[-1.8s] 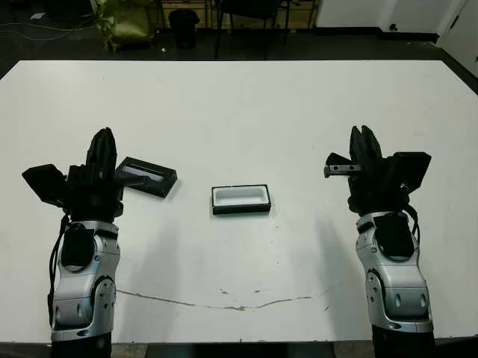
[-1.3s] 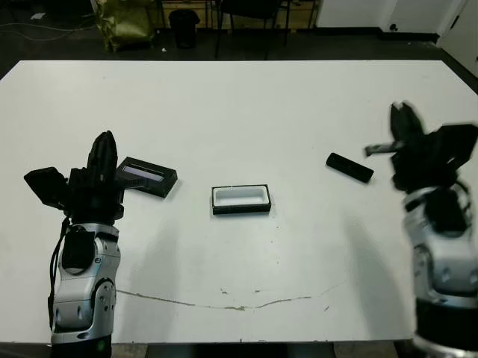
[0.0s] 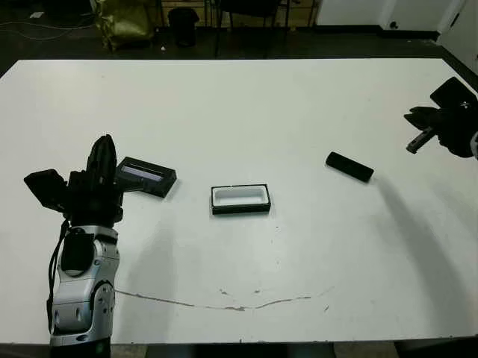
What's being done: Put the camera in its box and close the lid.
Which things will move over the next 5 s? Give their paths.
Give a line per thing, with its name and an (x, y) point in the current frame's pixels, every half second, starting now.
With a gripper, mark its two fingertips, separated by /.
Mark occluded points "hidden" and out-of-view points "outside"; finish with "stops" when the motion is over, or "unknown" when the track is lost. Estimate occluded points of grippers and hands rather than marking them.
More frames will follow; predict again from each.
small black camera: (350, 167) (350, 167) (350, 167) (350, 167) (350, 167) (350, 167) (350, 167) (347, 168) (345, 169) (340, 169) (334, 169)
right gripper: (405, 116)/(410, 110) (395, 125)/(400, 118) (386, 135)/(390, 129) (382, 144)/(385, 138) (377, 153)/(381, 148) (370, 158)/(374, 153) (369, 164)/(373, 158) (367, 171)/(371, 166) (363, 176)/(366, 170) (354, 177)/(356, 171) (342, 178)/(345, 172)

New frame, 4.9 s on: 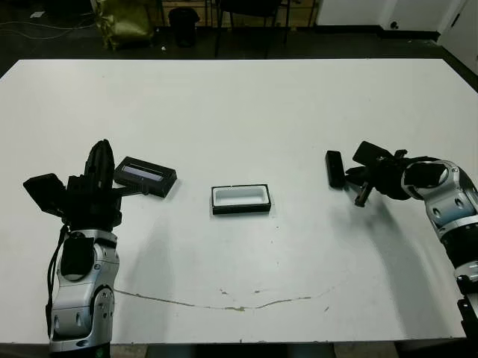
left gripper: (101, 141)/(107, 140) (102, 142)/(108, 140) (102, 142)/(108, 141) (103, 144)/(109, 143) (104, 146)/(110, 145) (107, 149)/(113, 147) (109, 150)/(115, 149) (110, 151)/(116, 150) (111, 152)/(117, 151) stops
right gripper: (344, 177)/(347, 172) (341, 177)/(345, 171) (371, 160)/(376, 153) (353, 145)/(360, 143) (347, 150)/(355, 151) (343, 152)/(350, 154) (339, 153)/(347, 154) (325, 152)/(358, 155) (310, 151)/(368, 158) (310, 153)/(366, 159) (309, 156)/(363, 162)

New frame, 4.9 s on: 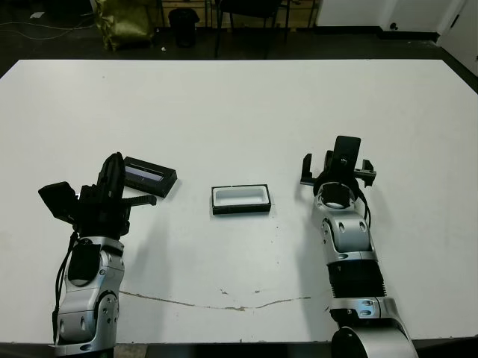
small black camera: (332, 169) (332, 169) (333, 169) (335, 168) (339, 151) (349, 108) (324, 111) (291, 124) (270, 140) (250, 156) (241, 177)
right gripper: (309, 154)/(365, 160) (309, 162)/(355, 168) (316, 168)/(346, 173) (326, 169)/(343, 173) (328, 154)/(348, 157) (335, 118)/(362, 117) (316, 122)/(339, 113) (291, 137)/(307, 118) (274, 152)/(283, 132) (258, 166)/(258, 146) (252, 185)/(248, 165)

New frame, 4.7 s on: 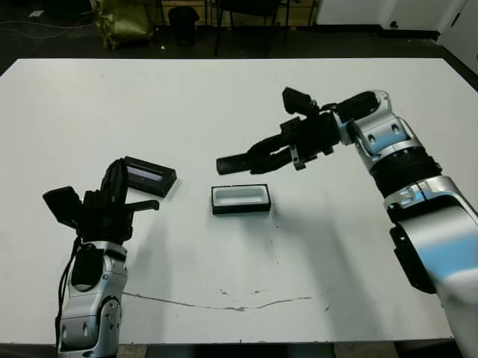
small black camera: (241, 163) (242, 181) (243, 180) (241, 182) (242, 187) (242, 191) (240, 193) stops
right gripper: (251, 172)/(249, 151) (252, 189)/(249, 169) (253, 188)/(250, 168) (251, 190)/(248, 170) (251, 195)/(248, 175) (250, 198)/(248, 179) (248, 201)/(246, 182) (246, 202)/(244, 183) (246, 203)/(244, 183) (249, 223)/(238, 186) (250, 218)/(237, 175)

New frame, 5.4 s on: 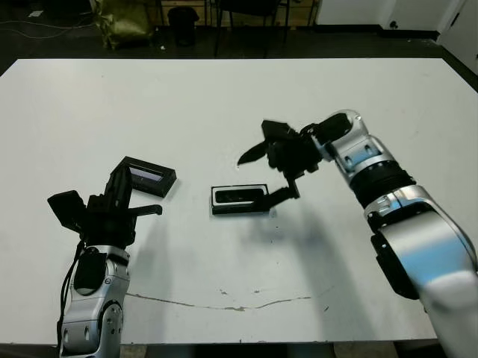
right gripper: (250, 209)/(238, 164) (264, 142)/(279, 105) (277, 136)/(294, 123) (255, 151)/(262, 147) (248, 160)/(255, 157) (239, 184)/(246, 181) (235, 186)/(242, 182) (239, 185)/(246, 182) (253, 168)/(261, 165) (297, 130)/(305, 127) (353, 113)/(361, 111)

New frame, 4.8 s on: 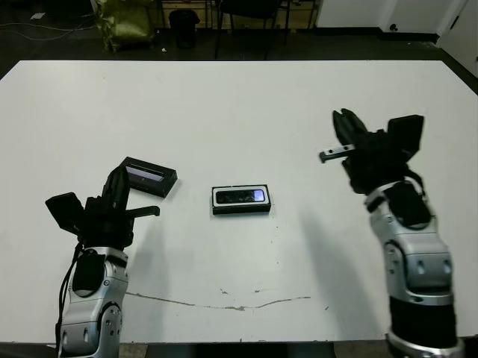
left gripper: (118, 168)/(124, 166) (105, 152)/(111, 151) (95, 106)/(102, 107) (108, 74)/(113, 78) (133, 87)/(134, 93) (156, 116)/(155, 121) (162, 125)/(161, 131) (158, 137)/(156, 142) (161, 145)/(158, 150) (159, 152)/(156, 156) (158, 156)/(155, 160)
right gripper: (335, 112)/(344, 109) (363, 120)/(372, 118) (364, 131)/(373, 129) (364, 133)/(373, 131) (365, 136)/(374, 133) (364, 140)/(373, 138) (362, 144)/(371, 143) (363, 145)/(371, 144) (360, 147)/(369, 145) (357, 151)/(366, 149) (356, 153)/(364, 151)

